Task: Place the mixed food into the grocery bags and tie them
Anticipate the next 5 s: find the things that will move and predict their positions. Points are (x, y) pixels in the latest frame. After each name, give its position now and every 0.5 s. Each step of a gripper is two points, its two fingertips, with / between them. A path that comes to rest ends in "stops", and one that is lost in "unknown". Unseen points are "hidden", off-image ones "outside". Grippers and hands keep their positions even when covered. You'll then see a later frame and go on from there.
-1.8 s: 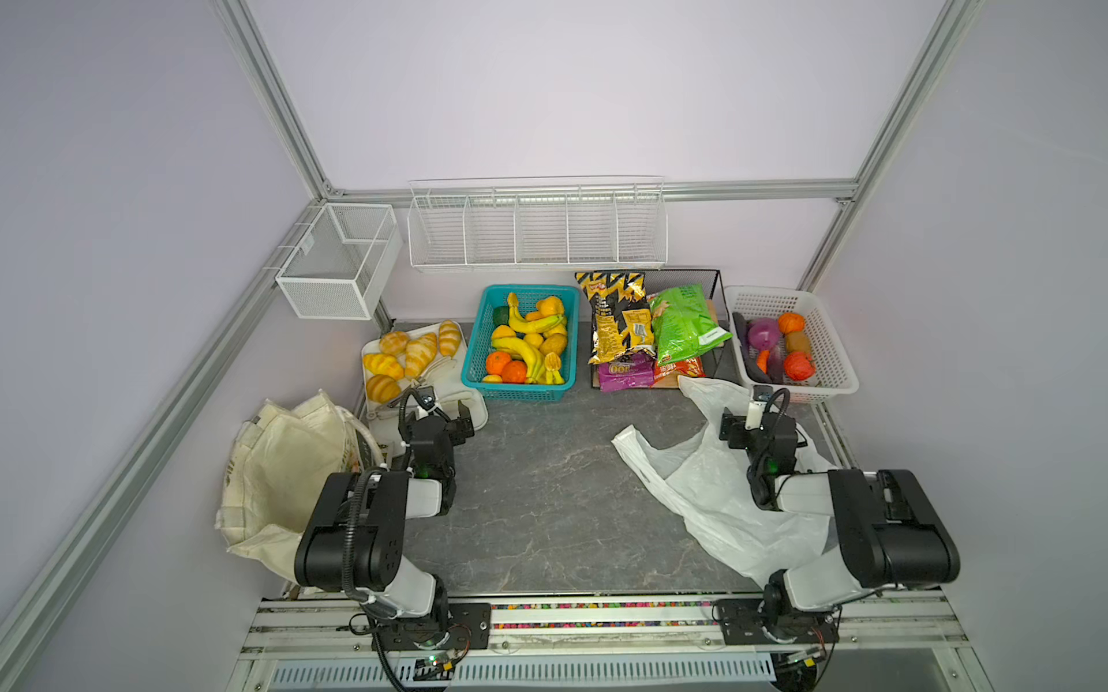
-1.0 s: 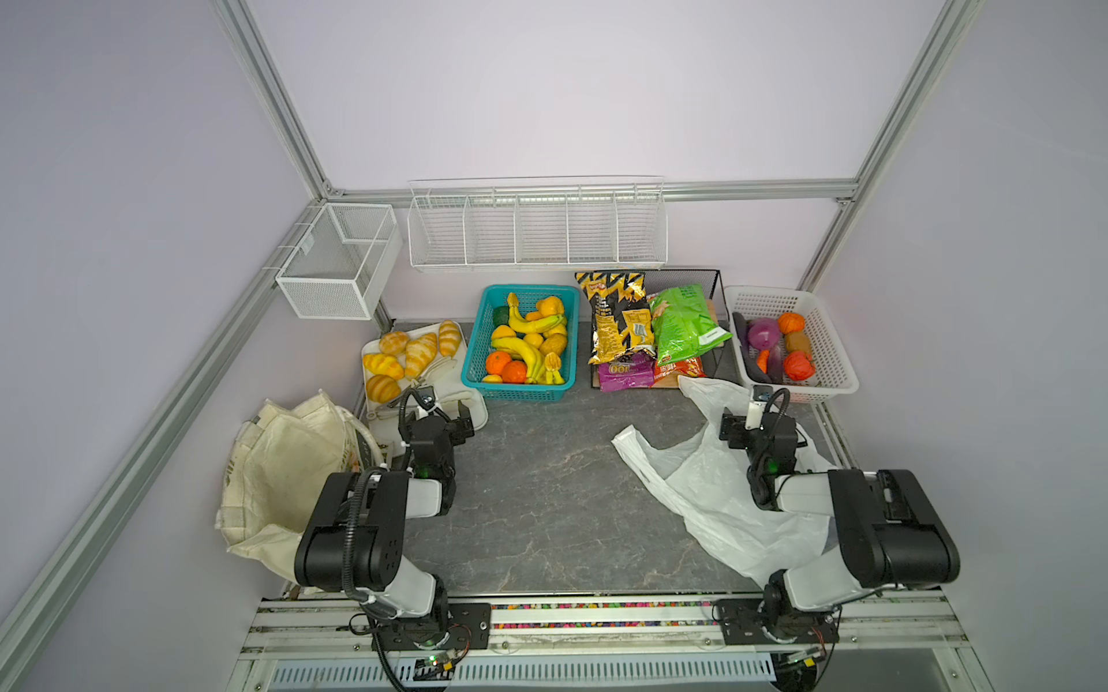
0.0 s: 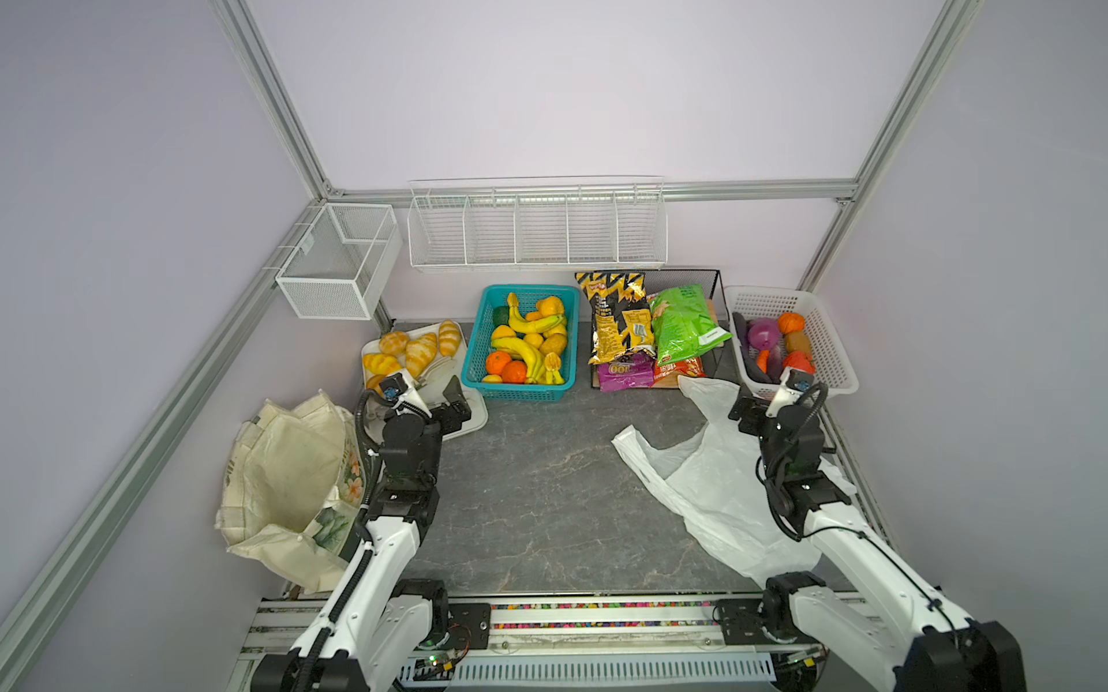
cream canvas tote bag: (296, 490) (300, 492) (301, 492) (315, 491) (412, 473) (539, 460) (525, 457) (510, 454) (528, 457) stops
left gripper: (417, 379)/(455, 377) (402, 379)/(427, 382) (372, 394)/(391, 397) (365, 426)/(384, 424) (445, 432)/(457, 434) (552, 421)/(555, 430) (551, 424)/(554, 432) (549, 427)/(553, 435) (583, 430)/(581, 441) (539, 401)/(536, 414) (512, 393)/(509, 405)
right gripper: (741, 388)/(772, 393) (665, 412)/(679, 430) (635, 424)/(643, 449) (636, 426)/(646, 453) (652, 412)/(659, 438) (676, 391)/(679, 418) (665, 397)/(673, 424) (653, 404)/(666, 430) (650, 408)/(665, 434) (646, 411)/(663, 435) (665, 392)/(678, 418)

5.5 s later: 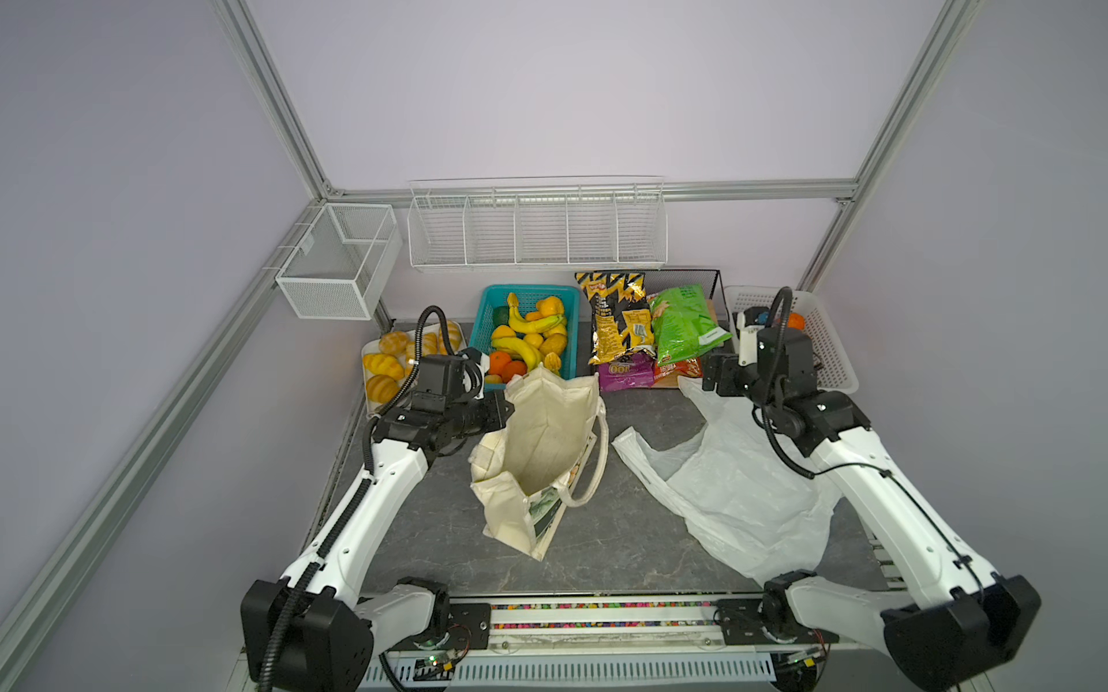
green chip bag: (687, 325) (686, 325) (685, 324) (692, 324) (689, 335) (631, 370) (584, 409) (582, 428) (567, 441) (551, 447) (547, 448)
right gripper: (701, 358)/(705, 388) (688, 327)/(691, 349) (682, 314)/(686, 332) (693, 313)/(696, 326) (700, 326)/(701, 335) (649, 359)/(651, 366) (595, 393)/(599, 400) (577, 413)/(585, 420) (552, 422)/(568, 427) (597, 415)/(620, 430) (592, 423)/(604, 434)

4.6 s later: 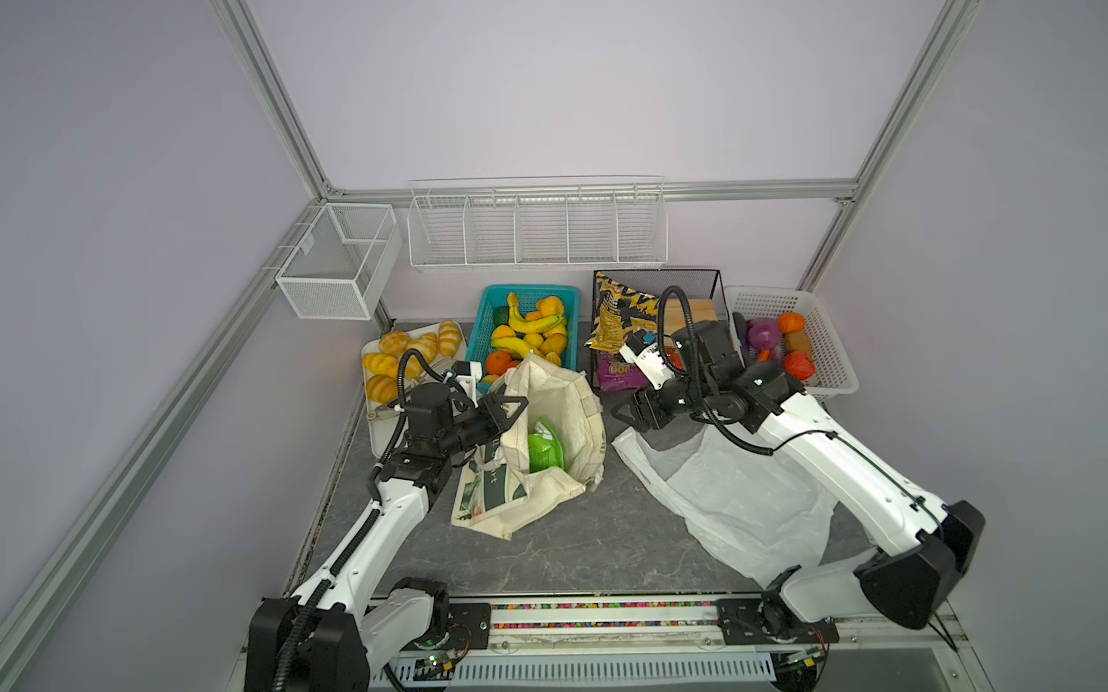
yellow and black chip bag: (625, 318) (625, 318) (625, 318) (625, 318) (625, 318) (625, 318) (627, 320) (639, 346) (601, 381) (585, 391) (568, 401)
left gripper: (526, 400)/(523, 407) (526, 400)/(523, 407) (511, 403)/(508, 411) (502, 411)/(499, 420) stops
right gripper: (613, 412)/(637, 431) (587, 426)/(596, 434) (586, 423)/(593, 431) (624, 404)/(637, 424) (651, 384)/(660, 410) (644, 362)/(649, 384) (649, 351)/(653, 363) (668, 358)/(672, 365) (630, 393)/(632, 400) (612, 402)/(614, 409) (590, 413)/(591, 420)

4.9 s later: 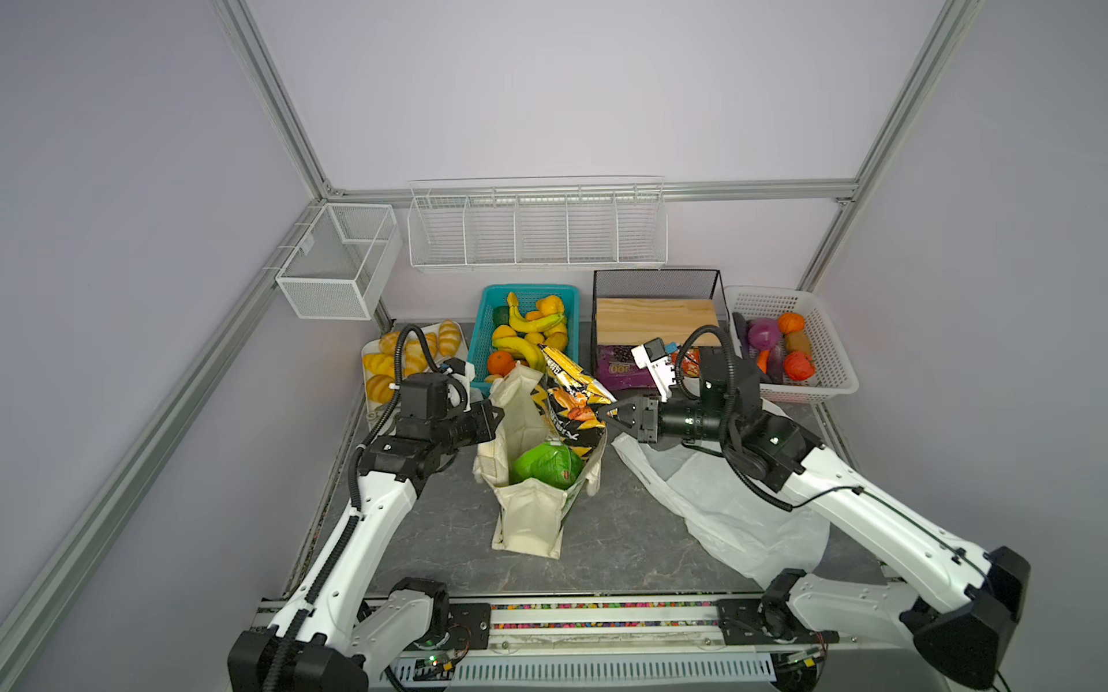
green chip bag: (547, 467) (547, 466) (546, 466) (546, 467) (546, 466) (548, 465) (549, 464) (544, 474) (538, 484) stops
yellow and black chip bag: (573, 400) (553, 408) (554, 413) (555, 418) (546, 422) (537, 424) (538, 420) (537, 425) stops
right gripper: (597, 410)/(599, 417) (566, 425)/(568, 432) (568, 430)/(570, 441) (569, 435)/(573, 450) (583, 435)/(590, 450) (598, 432)/(608, 445) (606, 424)/(613, 436) (599, 435)/(606, 445) (591, 445)/(600, 455) (569, 447)/(580, 459) (537, 439)/(552, 456)

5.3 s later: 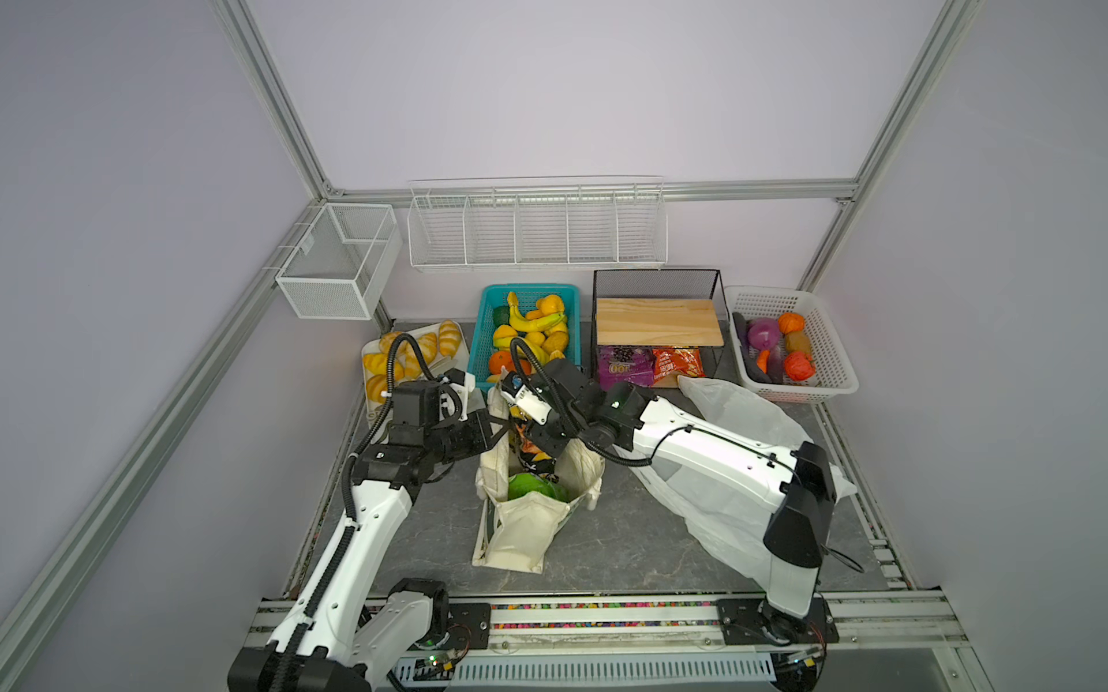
cream canvas tote bag: (533, 477) (531, 473) (528, 469) (529, 467) (537, 449) (539, 437) (521, 440) (499, 445) stops
white plastic bag: (732, 479) (732, 479) (732, 479) (732, 479) (732, 479) (732, 479) (732, 479) (732, 479) (732, 479) (732, 479) (711, 469)
green chip bag: (537, 490) (534, 485) (532, 481) (532, 481) (543, 470) (546, 460) (527, 459) (502, 460) stops
yellow and black chip bag: (533, 434) (533, 436) (533, 438) (534, 434) (550, 418) (558, 410) (543, 412) (521, 412) (523, 417) stops
left gripper: (511, 422)/(507, 429) (507, 422)/(504, 429) (504, 422)/(500, 429) (500, 422)/(497, 429) (504, 407)/(501, 413) (505, 387)/(502, 395) (488, 381)/(486, 391) (468, 381)/(468, 392) (495, 368)/(494, 385) (523, 355)/(521, 379) (557, 371)/(555, 393)
right gripper: (530, 436)/(544, 452) (532, 439)/(545, 454) (535, 443)/(547, 457) (563, 431)/(575, 444) (582, 415)/(591, 427) (582, 413)/(591, 425) (561, 422)/(570, 432) (546, 429)/(555, 440) (618, 430)/(624, 442) (689, 431)/(692, 445) (702, 422)/(707, 434)

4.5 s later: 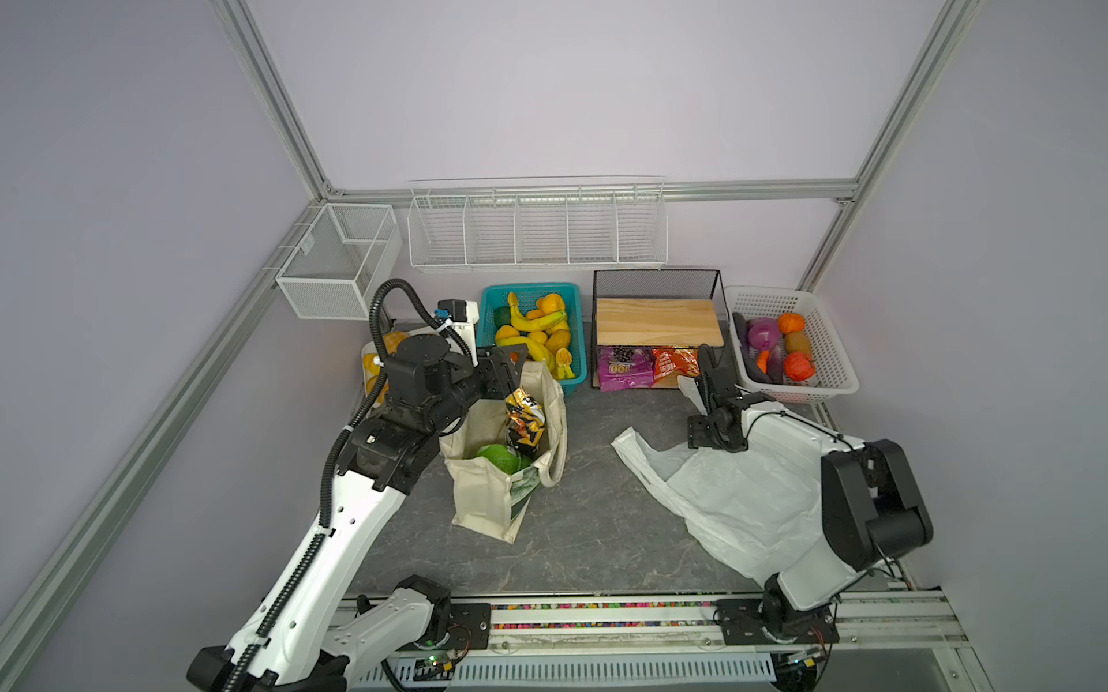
white plastic bag: (732, 479) (711, 469) (690, 459) (680, 436) (665, 422) (638, 427) (611, 432) (613, 438) (627, 430) stops
left gripper: (523, 355)/(521, 379) (557, 371)/(555, 393) (591, 388)/(589, 407) (630, 391)/(625, 407) (644, 390)/(637, 403) (618, 387)/(612, 399) (592, 384)/(587, 395) (595, 393)/(590, 402) (599, 399)/(594, 406) (596, 395)/(591, 404) (591, 389)/(585, 398)
right gripper: (689, 431)/(692, 445) (702, 422)/(707, 434) (716, 413)/(721, 423) (720, 395)/(725, 404) (712, 392)/(718, 404) (687, 415)/(700, 435) (661, 438)/(682, 467) (668, 415)/(682, 442) (693, 375)/(700, 391) (671, 408)/(688, 433) (667, 419)/(680, 446)

